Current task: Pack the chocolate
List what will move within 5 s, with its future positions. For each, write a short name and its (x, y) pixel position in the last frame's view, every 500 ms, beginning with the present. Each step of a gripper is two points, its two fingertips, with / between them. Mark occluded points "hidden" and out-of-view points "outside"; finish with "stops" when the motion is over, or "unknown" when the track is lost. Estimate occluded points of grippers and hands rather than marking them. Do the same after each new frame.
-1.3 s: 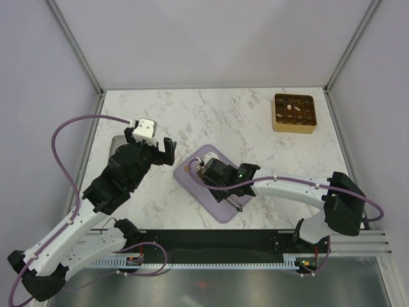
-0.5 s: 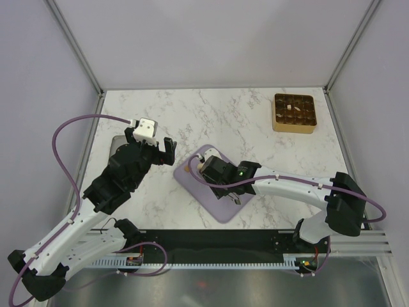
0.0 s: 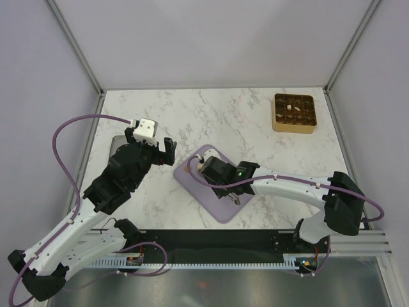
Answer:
metal tongs: (219, 185) (244, 161) (269, 136) (292, 115) (292, 116) (292, 116) (293, 116) (276, 118) (236, 158) (223, 174) (222, 177)
robot's right gripper: (217, 190)/(223, 186) (222, 186)/(227, 182) (262, 136)/(268, 135) (292, 119)/(297, 119) (288, 120)/(294, 121) (289, 120)/(295, 121) (288, 120)/(296, 121) (276, 121)/(285, 122) (230, 163)/(238, 159) (219, 182)/(226, 175) (220, 183)/(227, 176)

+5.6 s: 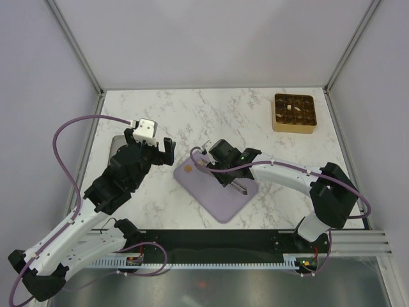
metal tongs: (222, 178) (226, 176) (238, 160) (273, 127) (296, 118) (299, 120) (298, 126) (298, 126) (301, 118) (266, 118) (225, 163)
white oval chocolate: (201, 164) (206, 163) (208, 161) hidden hidden hidden hidden hidden hidden hidden (298, 116)
robot's right gripper: (220, 181)/(226, 176) (224, 182)/(230, 177) (231, 168)/(237, 164) (274, 116)/(282, 116) (296, 120)/(303, 122) (296, 120)/(303, 122) (295, 127)/(302, 129) (294, 126)/(303, 129) (295, 121)/(305, 124) (259, 122)/(269, 122) (218, 170)/(227, 165)

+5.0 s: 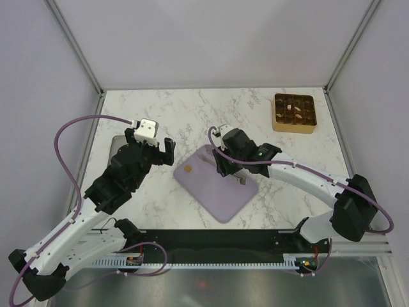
metal tongs: (222, 166) (211, 176) (208, 181) (207, 182) (213, 179) (221, 172) (216, 176) (215, 178) (217, 180) (244, 155) (271, 131)
robot's right gripper: (218, 170)/(227, 165) (206, 183)/(215, 178) (203, 186)/(211, 180) (203, 185)/(210, 179) (211, 183)/(217, 178) (218, 174)/(225, 170) (211, 181)/(219, 175) (212, 185)/(218, 178) (212, 186)/(218, 180) (217, 183)/(222, 178) (243, 133)/(249, 132)

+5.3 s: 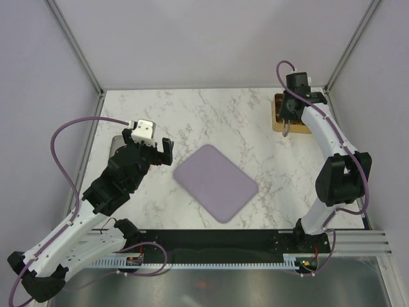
metal tongs: (286, 117) (304, 121) (309, 123) (309, 122) (309, 118) (289, 113) (258, 114) (253, 122) (251, 127) stops
robot's left gripper: (148, 136)/(172, 142) (148, 136)/(172, 141) (149, 136)/(173, 142) (148, 136)/(173, 142) (148, 136)/(173, 142) (148, 136)/(173, 141) (148, 136)/(173, 141) (148, 136)/(173, 141) (148, 136)/(173, 141) (149, 136)/(173, 142) (158, 136)/(181, 142)
robot's right gripper: (283, 117)/(289, 118) (307, 123)/(313, 126) (306, 124)/(312, 126) (304, 124)/(312, 127) (305, 121)/(314, 125) (284, 112)/(293, 114) (253, 117)/(262, 116) (248, 128)/(257, 126) (245, 130)/(260, 129) (244, 126)/(263, 126) (237, 139)/(256, 138)

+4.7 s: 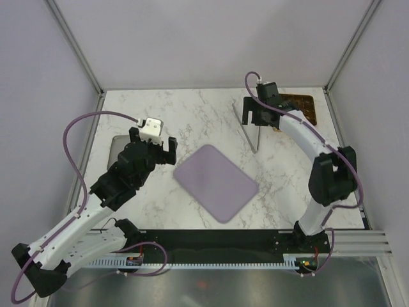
yellow tin lid with bear print: (130, 153) (130, 153) (130, 153) (130, 153) (130, 154) (137, 152) (166, 138) (187, 159) (195, 168) (200, 172) (203, 174)
robot's left gripper: (152, 137)/(176, 143) (161, 130)/(184, 137) (147, 141)/(165, 144) (147, 149)/(160, 150) (150, 157)/(159, 157) (156, 155)/(156, 155) (174, 139)/(174, 139) (187, 164)/(187, 164) (193, 173)/(193, 173) (198, 177)/(198, 177) (199, 178)/(199, 178)
robot's right gripper: (245, 122)/(265, 123) (239, 154)/(258, 152) (241, 155)/(258, 152) (241, 155)/(255, 152) (241, 156)/(255, 153) (237, 155)/(253, 151) (221, 142)/(234, 133) (211, 154)/(220, 133) (211, 157)/(210, 131) (216, 168)/(211, 145) (216, 164)/(215, 157)

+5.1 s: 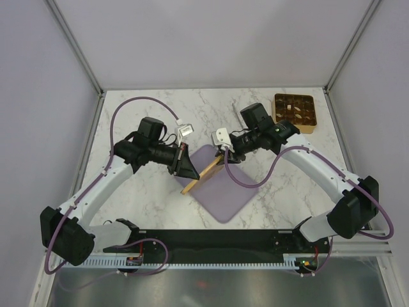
yellow tin lid with bear print: (204, 175) (195, 157) (217, 120) (271, 92) (292, 83) (292, 88) (294, 96) (296, 102) (297, 107) (296, 110) (296, 111)
robot's left gripper: (199, 177)/(199, 177) (185, 121)/(195, 123) (168, 131)/(180, 131) (175, 145)/(186, 145) stops
robot's right gripper: (217, 163)/(215, 157) (209, 149)/(209, 149) (220, 114)/(220, 114) (296, 83)/(296, 83) (307, 81)/(307, 81) (305, 84)/(305, 84) (312, 95)/(312, 95) (317, 106)/(317, 106) (317, 115)/(316, 118) (318, 123)/(317, 127) (320, 133)/(322, 140)

